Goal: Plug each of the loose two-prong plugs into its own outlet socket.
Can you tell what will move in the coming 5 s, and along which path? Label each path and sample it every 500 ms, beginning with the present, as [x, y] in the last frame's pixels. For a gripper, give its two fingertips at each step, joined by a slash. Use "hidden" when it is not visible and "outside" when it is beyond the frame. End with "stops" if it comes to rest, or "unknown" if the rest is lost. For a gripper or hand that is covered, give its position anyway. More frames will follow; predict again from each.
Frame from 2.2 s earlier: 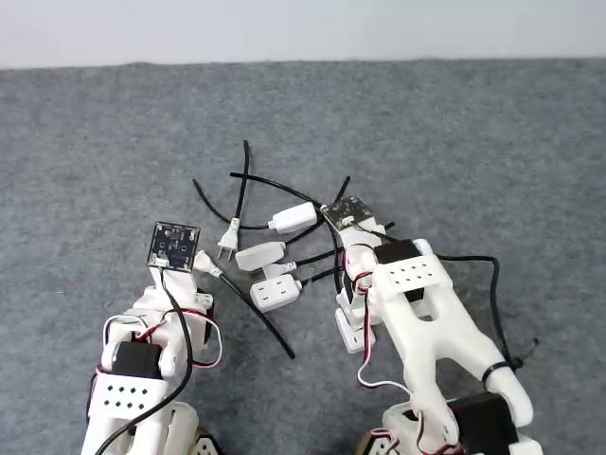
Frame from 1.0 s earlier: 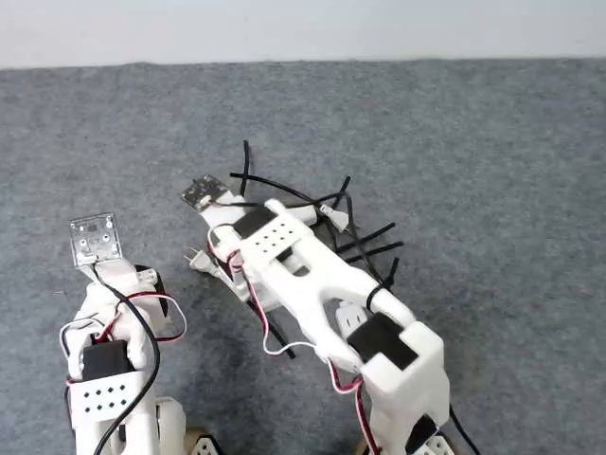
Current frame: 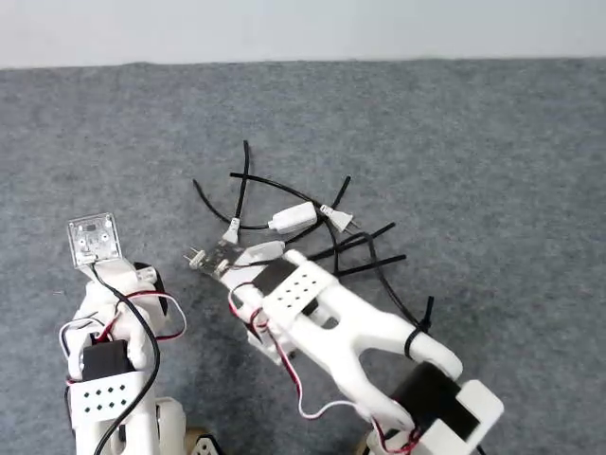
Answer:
white two-prong plug with black cord: [237, 300] [237, 300] [248, 294] [311, 267] [399, 248] [469, 263] [466, 254] [469, 246] [474, 248] stops
left gripper: [162, 294]/[149, 297] [161, 292]/[148, 295] [161, 292]/[148, 295] [161, 292]/[148, 295] [161, 292]/[148, 295] [161, 292]/[148, 295] [161, 292]/[148, 295] [161, 292]/[148, 295] [174, 293]/[161, 296] [179, 294]/[166, 296] [182, 296]/[169, 297]
right gripper: [259, 336]/[277, 317] [256, 336]/[273, 318] [273, 321]/[282, 313] [341, 272]/[351, 265] [427, 240]/[437, 238] [492, 243]/[502, 246] [497, 218]/[506, 224] [502, 204]/[511, 209] [508, 197]/[524, 205] [475, 215]/[506, 223] [444, 255]/[475, 262]

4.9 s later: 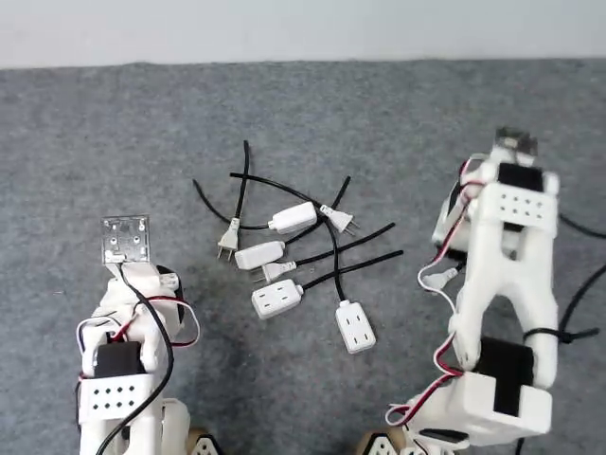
white two-prong plug with black cord: [475, 248] [475, 248] [475, 249] [475, 250] [475, 249] [474, 249] hidden hidden hidden [306, 199] [262, 242]
left gripper: [182, 296]/[169, 297] [182, 296]/[169, 297] [182, 296]/[169, 297] [182, 296]/[169, 297] [182, 296]/[169, 297] [182, 296]/[169, 297] [187, 299]/[174, 299] [193, 302]/[180, 302] [201, 310]/[187, 309] [209, 318]/[193, 313] [214, 316]/[195, 308]
right gripper: [446, 252]/[478, 258] [438, 267]/[464, 278] [440, 270]/[462, 282] [442, 273]/[460, 286] [447, 266]/[462, 277] [449, 263]/[464, 273] [442, 260]/[456, 268] [432, 256]/[447, 262] [394, 249]/[409, 250] [322, 258]/[336, 252] [283, 286]/[296, 276]

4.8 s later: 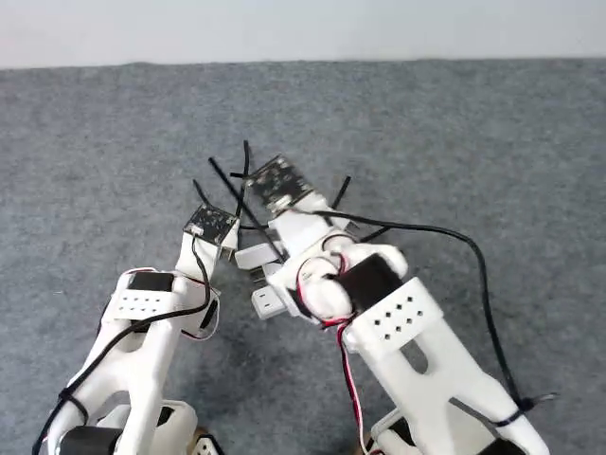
white two-prong plug with black cord: [260, 233] [265, 254] [265, 256] [271, 266] hidden hidden hidden hidden hidden hidden hidden
left gripper: [212, 315]/[193, 307] [218, 318]/[199, 309] [219, 319]/[200, 309] [219, 340]/[204, 330] [214, 341]/[200, 332] [208, 337]/[196, 330] stops
right gripper: [286, 282]/[299, 272] [277, 292]/[291, 282] [277, 293]/[291, 283] [275, 300]/[293, 286] [301, 295]/[320, 284] [329, 289]/[348, 283] [340, 294]/[359, 288] [342, 303]/[363, 297] [340, 308]/[363, 301] [337, 312]/[361, 303] [335, 316]/[361, 306]

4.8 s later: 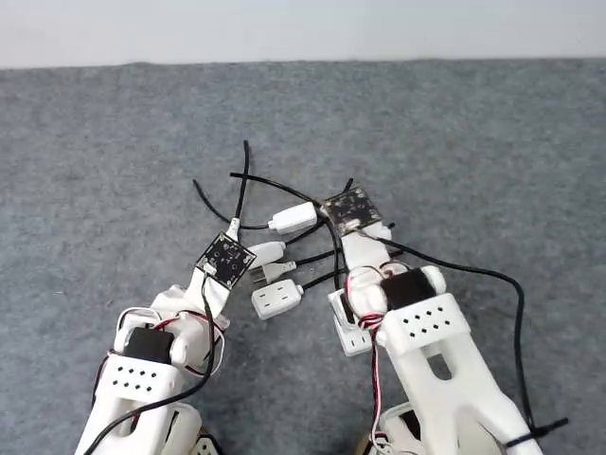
white outlet socket with black cord: [346, 297] [346, 298] [351, 299] [358, 307] [377, 320] [443, 314] hidden hidden hidden hidden hidden
left gripper: [208, 337]/[196, 330] [208, 337]/[196, 330] [208, 337]/[196, 330] [208, 337]/[196, 330] [208, 337]/[196, 330] [208, 337]/[196, 330] [208, 337]/[196, 330] [208, 337]/[196, 330] [208, 337]/[196, 330] [223, 340]/[211, 329] [245, 329]/[235, 312]
right gripper: [335, 314]/[361, 304] [335, 319]/[361, 308] [336, 315]/[363, 304] [342, 320]/[368, 309] [362, 327]/[387, 320] [430, 316]/[454, 318] outside outside outside [559, 239]/[576, 250] [496, 255]/[511, 262]

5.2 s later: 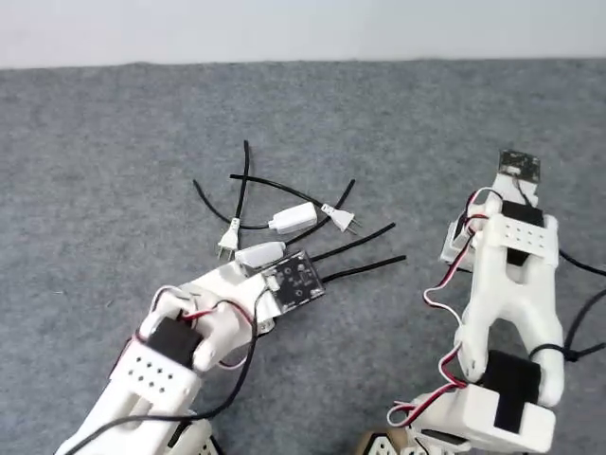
white outlet socket with black cord: [312, 286] [311, 285] [310, 283] [310, 282] [310, 283] [313, 283] [308, 290] [300, 299] [269, 294] [237, 290] [233, 288]
white two-prong plug with black cord: [318, 257] [318, 257] [318, 257] [318, 257] [318, 256] [318, 254] [316, 249] [312, 244] stops
left gripper: [254, 320]/[243, 301] [264, 319]/[250, 296] [274, 318]/[256, 290] [281, 318]/[261, 287] [285, 319]/[266, 287] [300, 319]/[278, 293] [305, 332]/[279, 311] [308, 347]/[278, 333] [293, 341]/[256, 331] [278, 335]/[234, 330] [271, 326]/[229, 326]
right gripper: [454, 265]/[469, 269] [452, 265]/[468, 269] [451, 265]/[467, 269] [451, 265]/[466, 269] [450, 266]/[466, 269] [449, 267]/[464, 271] [449, 267]/[464, 271] [449, 267]/[464, 271] [447, 267]/[462, 271] [445, 267]/[460, 271] [435, 266]/[450, 270]

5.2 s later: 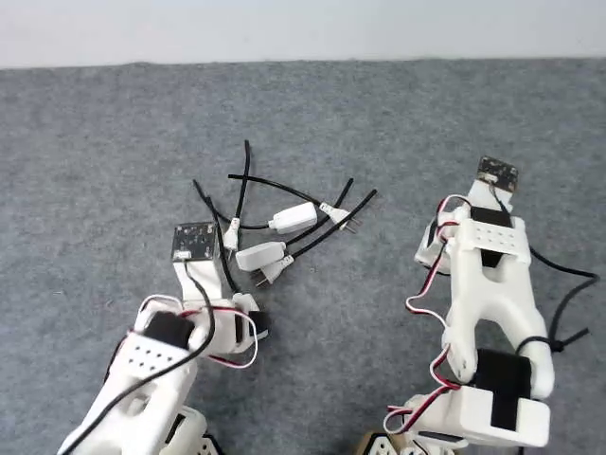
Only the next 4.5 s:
white outlet socket with black cord: [235, 287] [240, 285] [249, 290] stops
left gripper: [268, 321]/[228, 323] [264, 320]/[230, 321] [267, 325]/[235, 324] [282, 328]/[238, 324] [285, 325]/[233, 322] [271, 316]/[220, 319] [262, 312]/[211, 312] [254, 309]/[204, 306] [250, 307]/[200, 304] [247, 305]/[197, 302]
right gripper: [429, 264]/[444, 269] [425, 266]/[441, 270] [423, 266]/[438, 271] [413, 265]/[429, 269] [377, 260]/[395, 264] [305, 250]/[328, 255] [288, 254]/[314, 259] [273, 257]/[302, 262] [266, 252]/[294, 257] [259, 248]/[287, 253]

